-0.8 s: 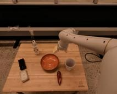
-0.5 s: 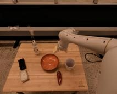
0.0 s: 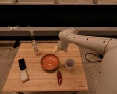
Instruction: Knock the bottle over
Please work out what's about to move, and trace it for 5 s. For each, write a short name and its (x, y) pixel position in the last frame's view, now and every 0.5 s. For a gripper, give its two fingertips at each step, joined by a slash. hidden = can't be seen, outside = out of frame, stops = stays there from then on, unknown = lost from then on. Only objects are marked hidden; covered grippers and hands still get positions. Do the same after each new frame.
robot's right gripper: (64, 53)/(53, 55) (64, 53)/(53, 55) (64, 53)/(53, 55) (64, 53)/(52, 54) (61, 47)/(50, 50) (55, 45)/(46, 49) (50, 43)/(42, 48) (48, 41)/(40, 47) (44, 40)/(37, 47) (40, 41)/(33, 48) (36, 41)/(30, 48)

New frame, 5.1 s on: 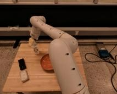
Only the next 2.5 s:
clear plastic bottle: (36, 48) (36, 48) (34, 50) (33, 53) (33, 54) (32, 53)
robot's right gripper: (36, 41)/(30, 49) (34, 43)/(29, 50) (33, 47)/(28, 54) (34, 50)/(29, 57) (33, 53)/(28, 60) (34, 51)/(28, 58)

